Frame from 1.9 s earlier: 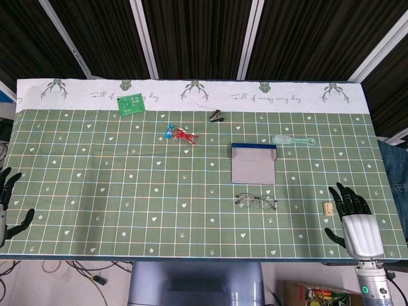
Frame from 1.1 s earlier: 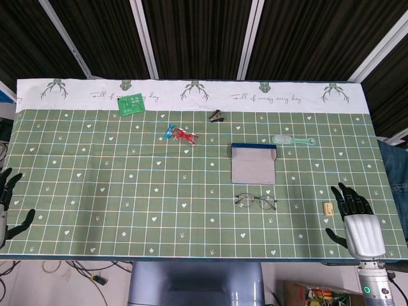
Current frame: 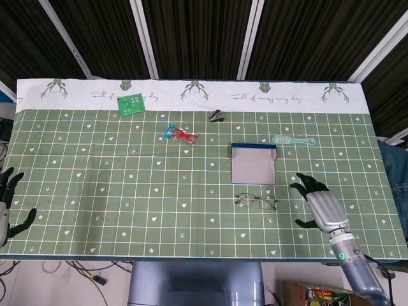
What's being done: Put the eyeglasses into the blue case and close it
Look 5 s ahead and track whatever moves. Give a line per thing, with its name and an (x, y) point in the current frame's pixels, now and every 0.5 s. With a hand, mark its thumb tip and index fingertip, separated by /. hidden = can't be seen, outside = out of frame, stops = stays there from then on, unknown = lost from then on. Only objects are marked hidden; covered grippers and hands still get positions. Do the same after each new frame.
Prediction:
wire-frame eyeglasses: (256, 201) (256, 201) (256, 201) (256, 201) (256, 201) (256, 201) (256, 201) (256, 201) (256, 201) (256, 201) (254, 190)
right robot hand: (296, 221)/(290, 185) (268, 209)/(264, 186) (259, 202)/(256, 187) (258, 203)/(256, 189) (257, 202)/(256, 193) (256, 201)/(256, 195) (256, 201)/(256, 197) (257, 200)/(257, 197) (256, 199)/(257, 197) (256, 198)/(256, 196) (254, 191)/(254, 187)

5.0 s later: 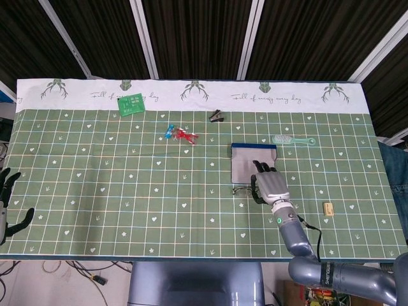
wire-frame eyeglasses: (254, 192) (253, 170) (254, 160) (257, 158) (256, 157) (253, 157) stops
right robot hand: (254, 192)/(254, 189) (253, 171)/(254, 168) (254, 162)/(254, 158) (256, 160)/(257, 156) (256, 159)/(256, 155) (252, 159)/(253, 155) (250, 158)/(250, 152) (249, 158)/(248, 146) (252, 169)/(248, 144) (259, 181)/(254, 155) (258, 178)/(253, 157)

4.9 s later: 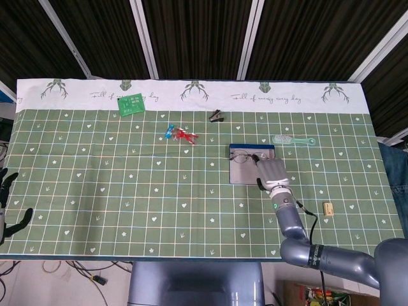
right robot hand: (258, 178)/(253, 157) (256, 175)/(251, 156) (255, 175)/(251, 155) (256, 173)/(252, 153) (256, 171)/(252, 151) (255, 170)/(251, 151) (253, 175)/(249, 150) (254, 186)/(249, 153) (254, 189)/(249, 156) (253, 187)/(249, 157) (253, 185)/(249, 158)

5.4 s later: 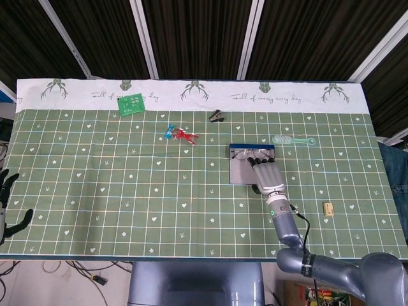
wire-frame eyeglasses: (251, 154) (251, 154) (251, 154) (252, 151) (252, 148) stops
blue glasses case: (252, 164) (252, 164) (252, 163) (252, 161) (252, 156) (252, 150) (252, 147) (252, 147) (252, 147) (252, 147) (252, 150)
right robot hand: (253, 185)/(249, 158) (254, 185)/(250, 159) (254, 184)/(250, 160) (253, 181)/(250, 161) (253, 176)/(249, 157) (254, 166)/(251, 148) (258, 160)/(255, 144) (257, 161)/(256, 150) (256, 161)/(256, 155) (256, 161)/(255, 157) (254, 165)/(254, 161)

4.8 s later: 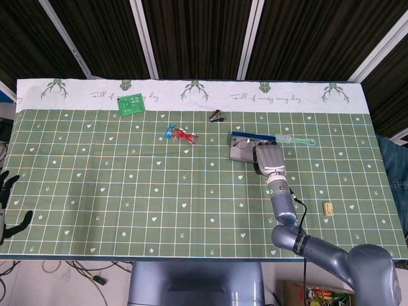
wire-frame eyeglasses: (252, 145) (251, 152) (256, 171) (255, 176) (253, 174) hidden hidden hidden hidden hidden hidden
blue glasses case: (252, 148) (251, 154) (256, 171) (255, 175) (252, 172) (251, 171) stops
right robot hand: (255, 163)/(255, 159) (253, 168)/(253, 164) (266, 182)/(265, 178) (264, 183)/(263, 179) (262, 179)/(260, 173) (261, 176)/(259, 168) (260, 173)/(258, 164) (259, 172)/(255, 157) (259, 174)/(250, 147) (262, 176)/(253, 146) (262, 179)/(255, 149)

